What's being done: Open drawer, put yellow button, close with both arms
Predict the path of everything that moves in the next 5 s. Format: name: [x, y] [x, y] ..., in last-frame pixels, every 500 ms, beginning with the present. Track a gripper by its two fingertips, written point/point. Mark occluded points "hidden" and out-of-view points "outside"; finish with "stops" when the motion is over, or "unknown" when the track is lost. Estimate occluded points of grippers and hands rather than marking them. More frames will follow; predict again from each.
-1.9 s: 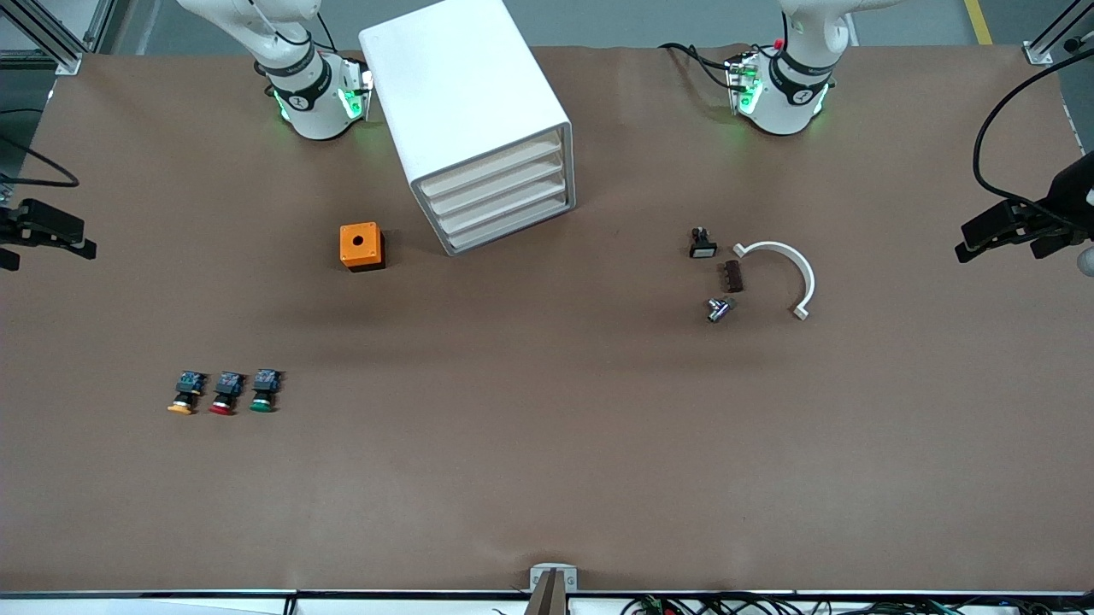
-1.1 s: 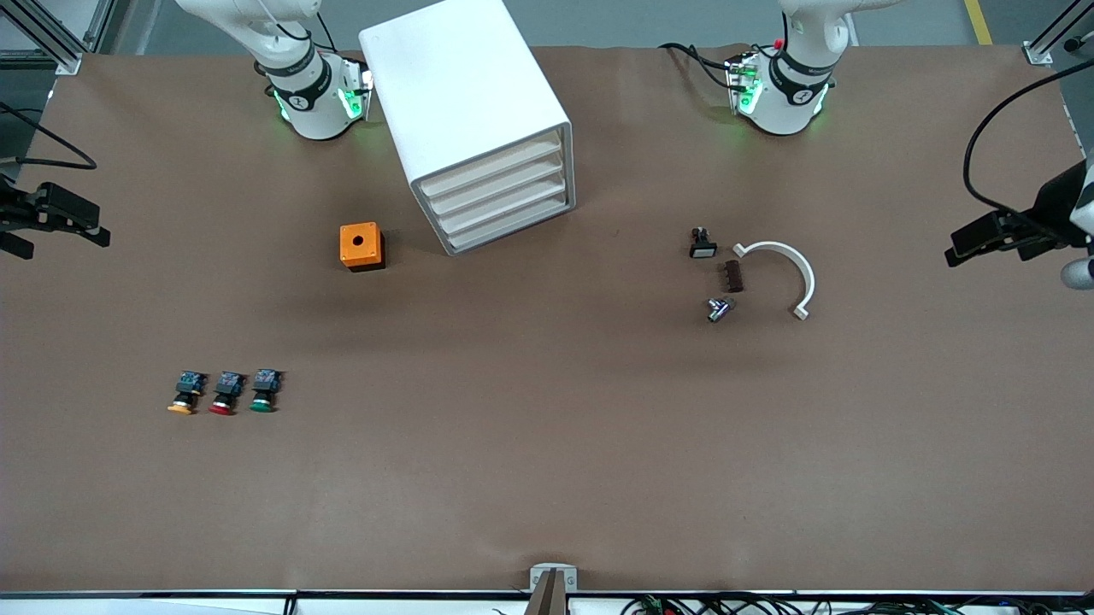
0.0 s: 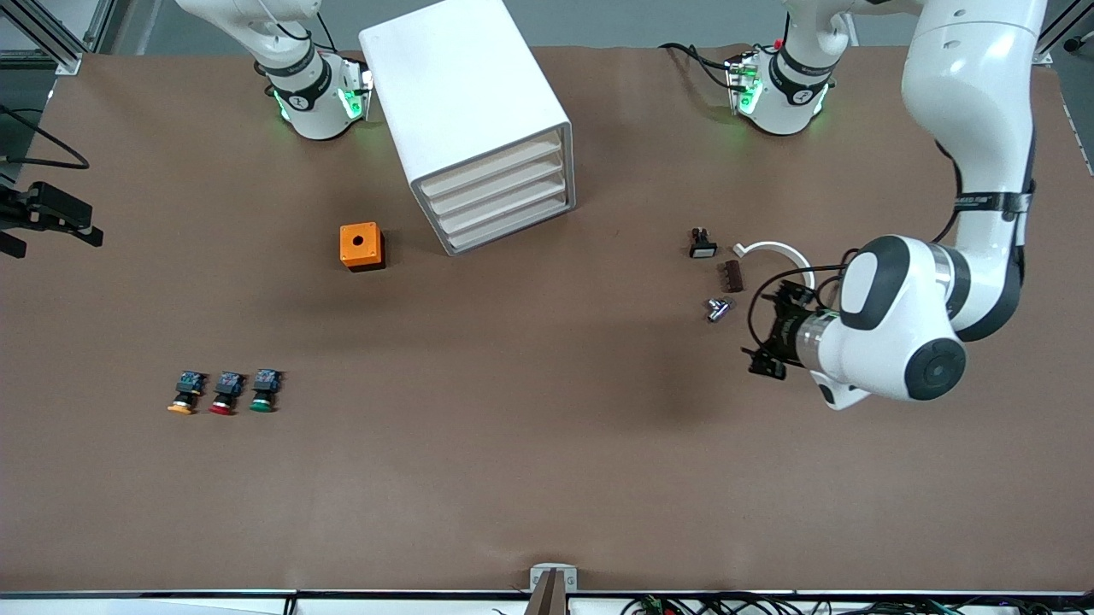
white drawer: [475, 123] [475, 123] [475, 123] [475, 123] [475, 123] [475, 123] [475, 123] [475, 123] [481, 135] [491, 157] [497, 170]
robot's left gripper: [747, 348]/[764, 299] [670, 285]/[684, 237] [586, 229]/[597, 185] [556, 211]/[564, 180] [533, 194]/[536, 170] [522, 177]/[523, 155] [512, 160]/[512, 145] [510, 150]/[509, 147] [513, 156]/[513, 152] [532, 184]/[532, 181] [541, 198]/[541, 195]
robot's right gripper: [27, 250]/[98, 240] [25, 250]/[97, 240] [24, 250]/[95, 240] [24, 250]/[95, 240] [22, 248]/[92, 239] [39, 261]/[105, 252] [135, 314]/[190, 303] [103, 357]/[160, 350] [87, 398]/[140, 399] [104, 388]/[152, 391] [140, 389]/[184, 391]

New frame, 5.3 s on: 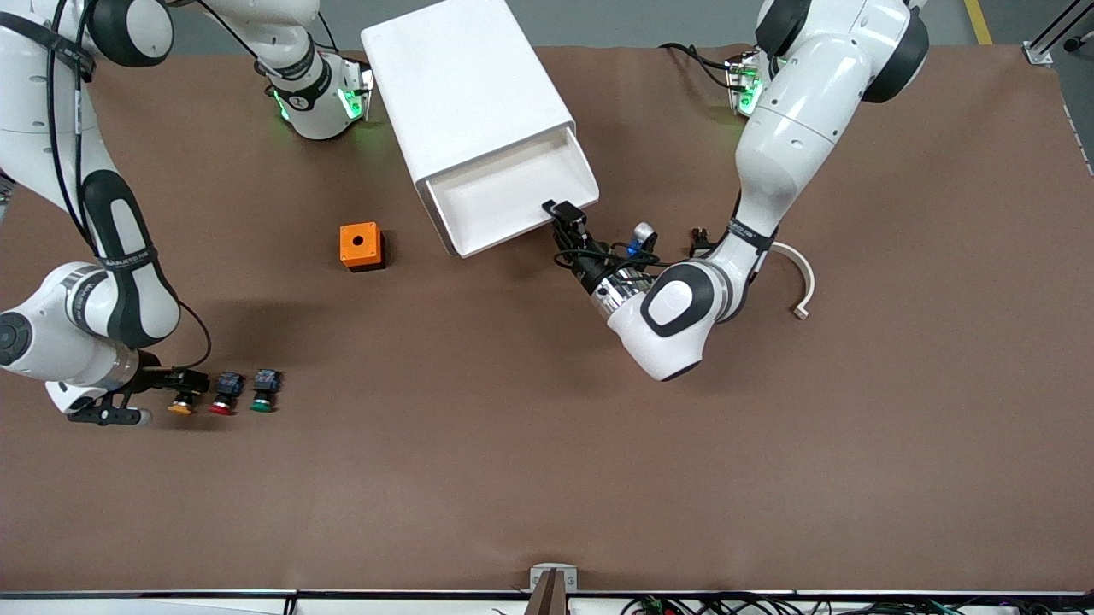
yellow push button: [186, 393] [182, 396] [178, 400] [184, 395] [228, 374] [332, 321] [425, 266] [471, 242] [517, 217] [524, 213] [525, 212]
robot's left gripper: [545, 204]/[545, 201] [549, 211]/[549, 208] [556, 227]/[559, 205] [557, 232]/[573, 194] [584, 253]/[614, 208] [605, 287]/[641, 243] [608, 325]/[647, 286] [609, 333]/[649, 296] [602, 329]/[643, 293] [602, 329]/[643, 293] [593, 322]/[635, 288]
robot's right gripper: [159, 382]/[202, 384] [174, 382]/[209, 384] [177, 389]/[196, 390] [171, 391]/[191, 392] [226, 359]/[245, 366] [343, 303]/[361, 317] [454, 236]/[468, 253] [502, 210]/[513, 229] [527, 205]/[536, 223] [524, 196]/[540, 227] [464, 211]/[495, 251]

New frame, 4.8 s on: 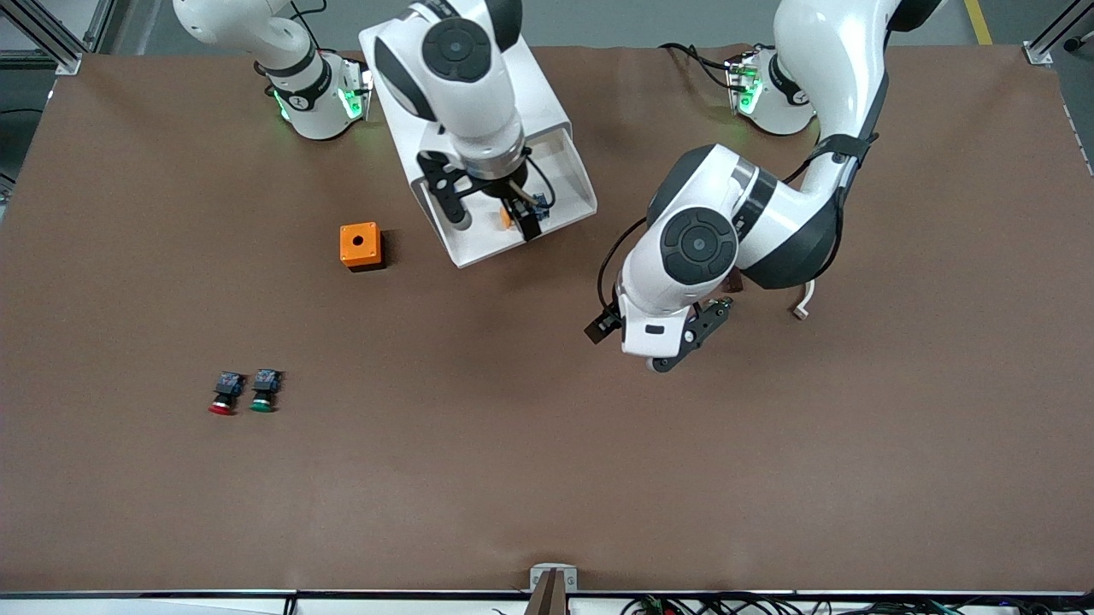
yellow push button: [525, 212] [525, 212] [525, 212] hidden hidden hidden hidden hidden hidden [494, 155] [494, 155]
white drawer: [504, 188] [504, 188] [504, 188] [504, 188] [499, 179] [490, 158] [482, 140] [477, 127] stops
robot's left gripper: [601, 328]/[642, 292] [576, 310]/[620, 278] [538, 295]/[584, 269] [513, 272]/[560, 250] [497, 254]/[544, 234] [483, 236]/[528, 214] [468, 213]/[510, 190] [463, 198]/[504, 174] [481, 231]/[521, 204] [576, 284]/[621, 255] [749, 252]/[799, 236]
robot's right gripper: [503, 192]/[527, 234] [406, 242]/[446, 275] [298, 275]/[349, 295] [215, 254]/[273, 262] [176, 248]/[235, 255] [119, 254]/[177, 262] [71, 244]/[134, 251] [58, 242]/[126, 241] [65, 238]/[132, 240] [66, 240]/[134, 239] [49, 238]/[120, 237]

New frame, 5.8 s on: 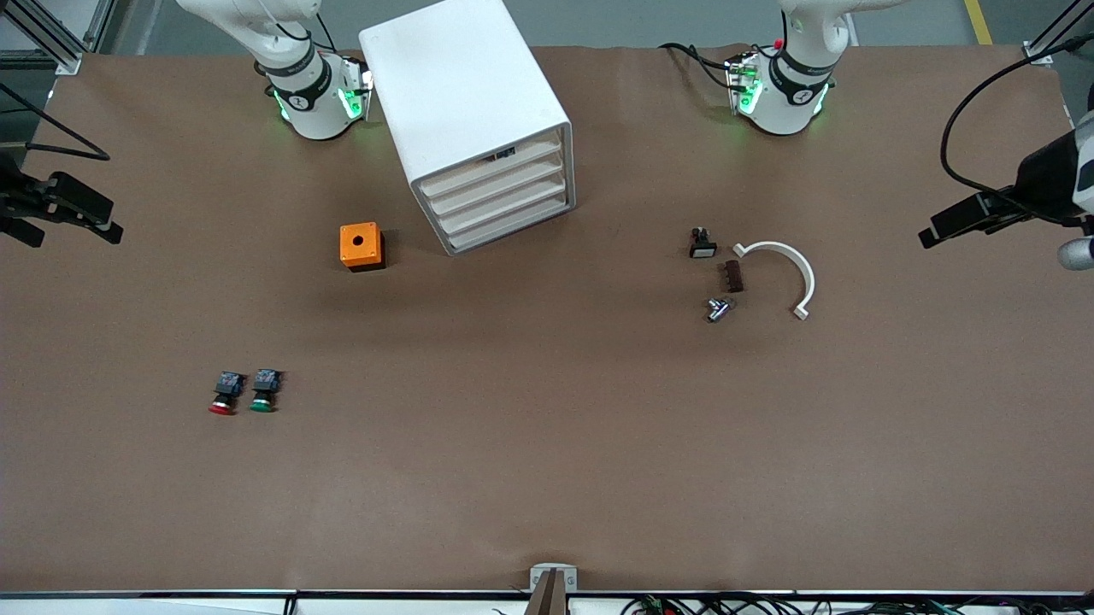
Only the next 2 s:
robot's left gripper: [922, 242]/[978, 229] [970, 248]/[1032, 234] [972, 252]/[1037, 241] [975, 251]/[1042, 242] [956, 249]/[1026, 243]

